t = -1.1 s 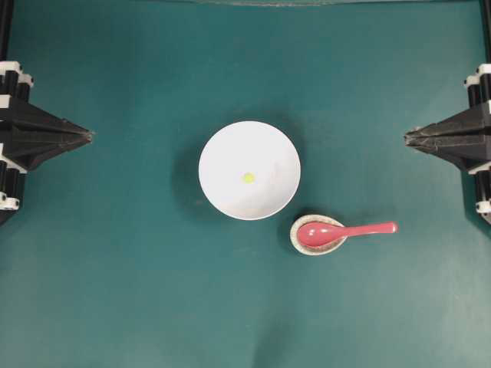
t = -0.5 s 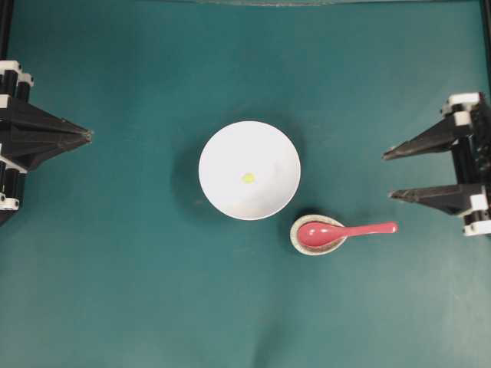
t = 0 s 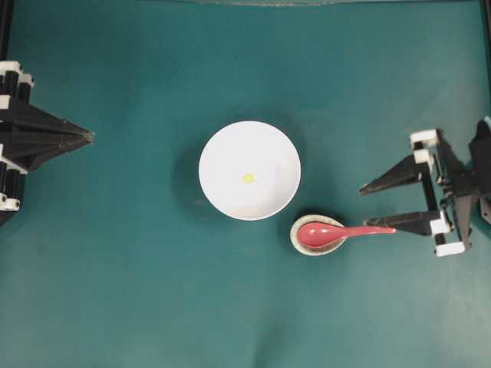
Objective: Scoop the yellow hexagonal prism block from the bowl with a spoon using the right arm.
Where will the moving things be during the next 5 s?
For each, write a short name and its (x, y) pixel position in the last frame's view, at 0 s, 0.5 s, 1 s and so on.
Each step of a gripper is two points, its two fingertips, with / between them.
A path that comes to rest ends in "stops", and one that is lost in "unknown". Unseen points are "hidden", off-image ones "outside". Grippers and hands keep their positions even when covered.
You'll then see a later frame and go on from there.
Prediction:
red spoon: (342, 232) (342, 232) (342, 232) (342, 232) (341, 232) (339, 232) (337, 231) (329, 217) (309, 180) (292, 174) (291, 174)
robot's right gripper: (375, 232)/(365, 181) (367, 252)/(358, 206) (366, 253)/(360, 210) (366, 255)/(360, 212) (365, 251)/(361, 215) (361, 243)/(359, 217) (359, 247)/(356, 221) (352, 232)/(350, 205) (327, 189)/(327, 161) (306, 181)/(305, 155) (300, 183)/(299, 157)

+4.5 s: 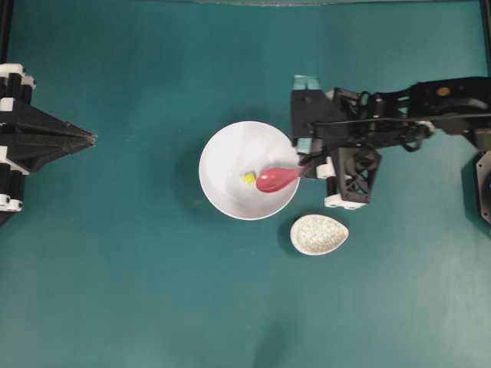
red spoon: (292, 174) (291, 174) (289, 174) (283, 173) (273, 171) (265, 168) (259, 164) (252, 161) (255, 158) (271, 140) (287, 124)
yellow hexagonal block: (249, 178) (249, 178) (249, 178) (242, 175) (234, 171) (230, 169) (227, 167) (224, 164) (227, 162) (241, 141) (261, 123)
robot's right gripper: (306, 181)/(305, 155) (300, 183)/(299, 157) (301, 182)/(301, 156) (296, 181)/(297, 156) (284, 177)/(286, 152) (272, 172)/(274, 147) (265, 168)/(267, 143) (263, 167)/(265, 141) (266, 167)/(269, 141) (287, 152)/(290, 124) (325, 134)/(327, 102)

